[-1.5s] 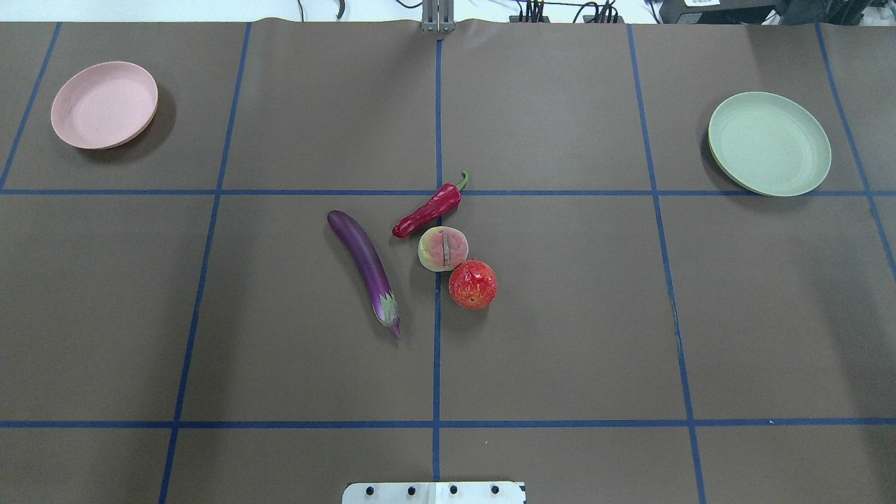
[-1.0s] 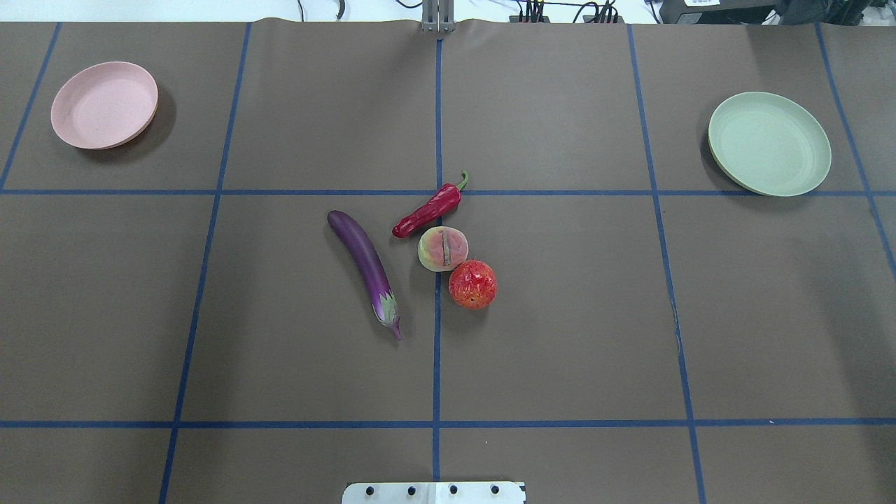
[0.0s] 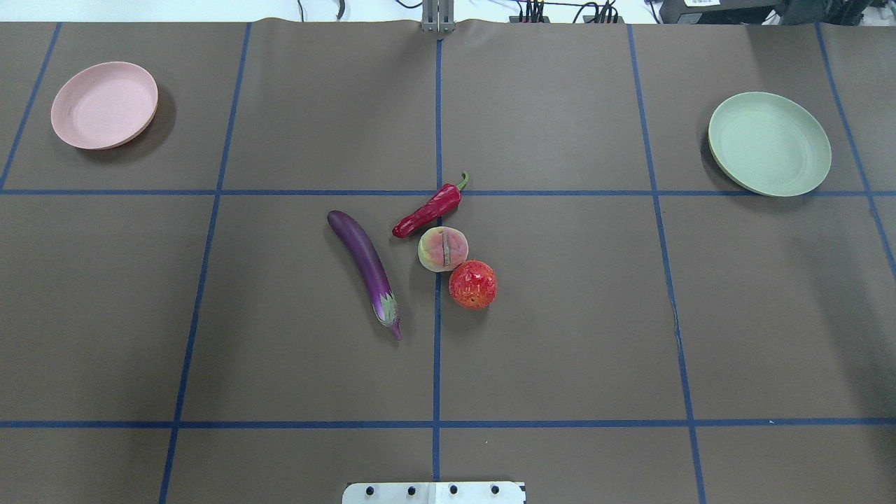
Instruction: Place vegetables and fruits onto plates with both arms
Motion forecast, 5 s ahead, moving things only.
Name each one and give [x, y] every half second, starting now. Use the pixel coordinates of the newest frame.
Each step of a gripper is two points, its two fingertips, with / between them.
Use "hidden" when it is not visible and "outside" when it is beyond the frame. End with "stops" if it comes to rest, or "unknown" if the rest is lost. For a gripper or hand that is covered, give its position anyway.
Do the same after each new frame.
red pomegranate: [473, 284] [473, 284] [473, 284] [473, 284] [473, 284] [473, 284] [478, 278] [507, 232] [603, 136] [665, 140] [727, 143]
robot's right gripper: outside [879, 178]/outside [659, 174]/[695, 153] [502, 205]/[553, 188] [465, 252]/[515, 235] [450, 277]/[499, 258] [449, 285]/[495, 267] [468, 237]/[509, 222] [592, 119]/[633, 101] [695, 89]/[725, 71] [754, 131]/[780, 114]

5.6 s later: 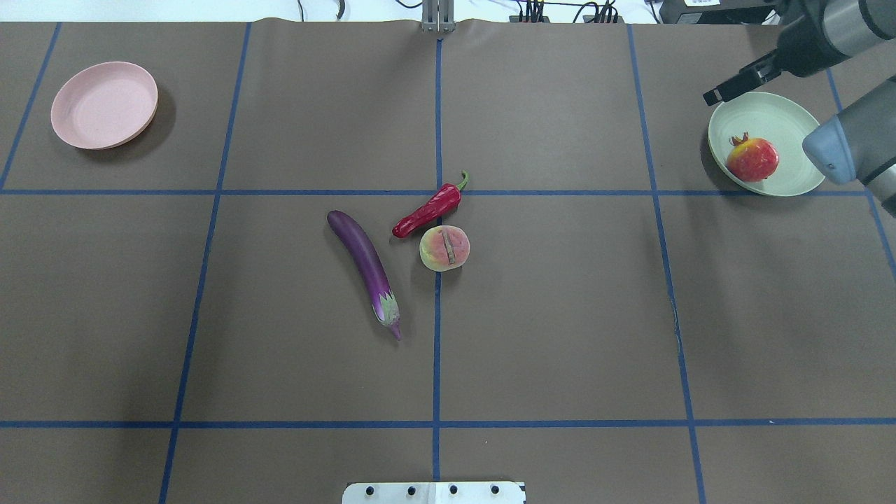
robot's right gripper: [700, 101]/[734, 81] [529, 118]/[574, 108] [431, 186]/[484, 175] [422, 245]/[474, 234] [418, 256]/[469, 243] [412, 251]/[462, 239] [422, 243]/[471, 228] [430, 237]/[478, 220] [430, 241]/[478, 225] stops

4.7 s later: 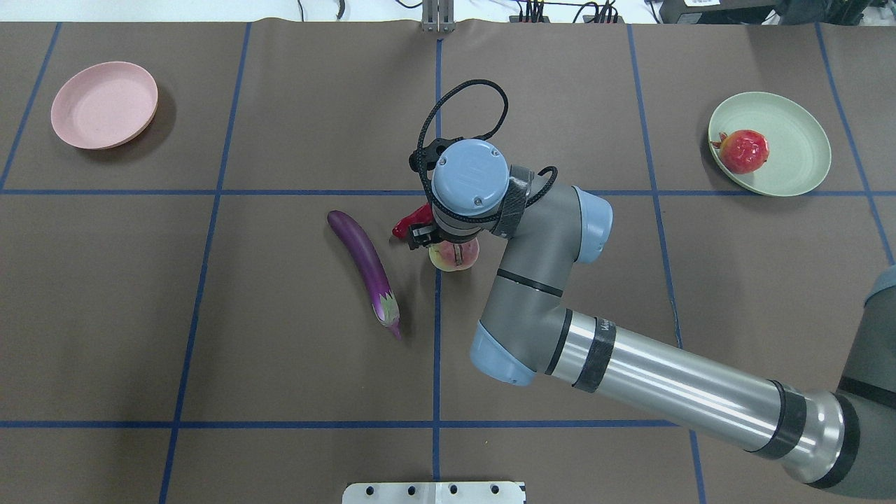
red pomegranate: [743, 151] [743, 151] [743, 151] [743, 151] [743, 151] [743, 151] [743, 150] [740, 147] [739, 142] [742, 132] [742, 132]
yellow-pink peach: [454, 249] [454, 251] [454, 251] [455, 244] [476, 202] [615, 110] [757, 62] [774, 110] [786, 149] stops
robot's right gripper: [428, 241]/[476, 226] [429, 247]/[477, 231] [427, 257]/[474, 242] [432, 261]/[477, 246] [444, 215]/[488, 201] [584, 89]/[625, 70] [763, 87]/[799, 65] [803, 142]/[837, 120] [772, 148]/[815, 132] [867, 103]/outside outside

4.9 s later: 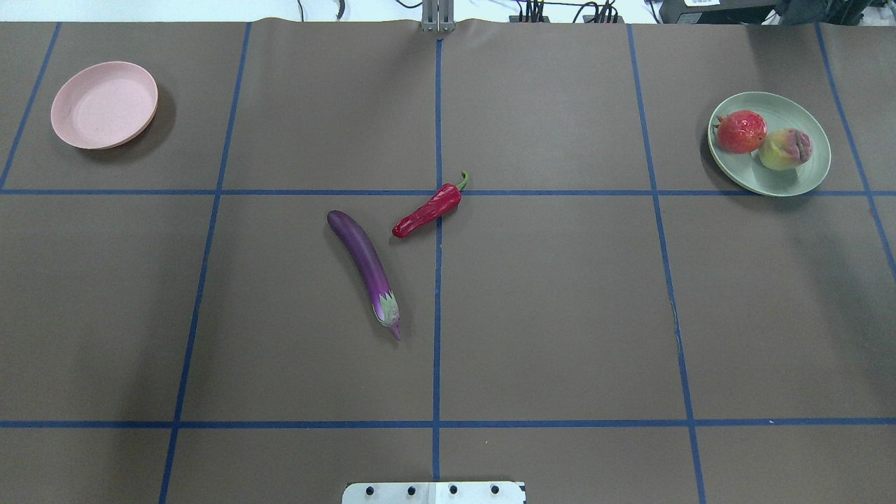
purple eggplant: [367, 269] [367, 269] [367, 269] [367, 269] [367, 269] [367, 269] [367, 268] [368, 268] [361, 261] [332, 222] [248, 170]
robot's left gripper: outside outside outside [105, 138]/[137, 152] [278, 186]/[322, 193] [319, 216]/[366, 216] [328, 240]/[378, 236] [333, 258]/[379, 254] [358, 259]/[379, 257] [330, 203]/[351, 206] [216, 103]/[235, 114]

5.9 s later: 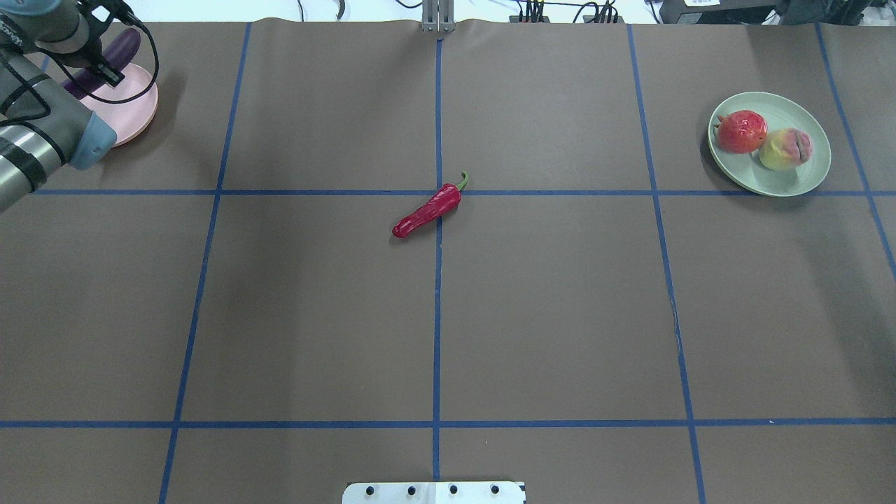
purple eggplant: [92, 74] [113, 91] stops
red chili pepper: [430, 209] [430, 209] [430, 209] [430, 209] [430, 209] [430, 209] [432, 207] [380, 149] [251, 75] [97, 29] [42, 34]
robot's left gripper: [95, 67]/[113, 81] [102, 39]/[144, 72] [229, 69]/[270, 96] [368, 123]/[410, 145] [413, 182]/[455, 205] [418, 197]/[457, 220] [436, 198]/[450, 206] [404, 143]/[418, 151] [261, 57]/[274, 67] [93, 15]/[104, 28] [25, 14]/[39, 27]

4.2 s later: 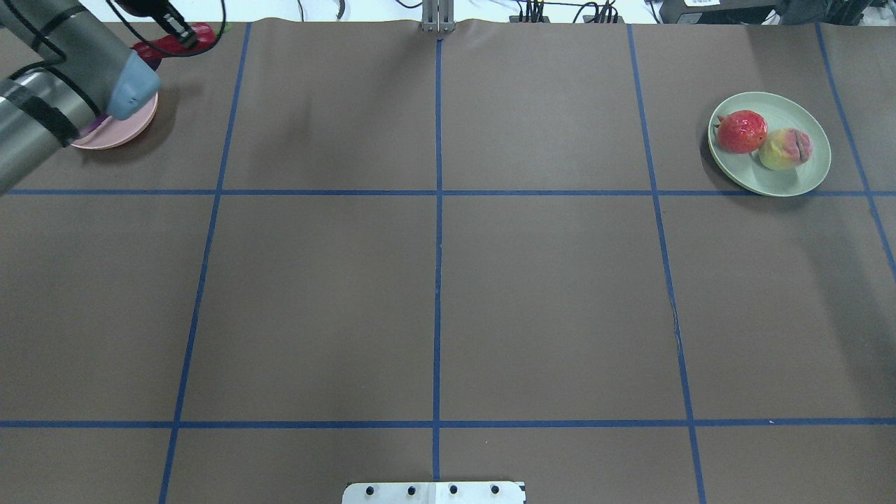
red chili pepper: [174, 43] [30, 17] [54, 49] [80, 77] [89, 89] stops
robot's left gripper: [185, 34]/[196, 45] [39, 8]/[51, 21] [51, 30]/[69, 45] [73, 53]/[114, 87] [64, 36]/[105, 67] outside outside outside outside stops

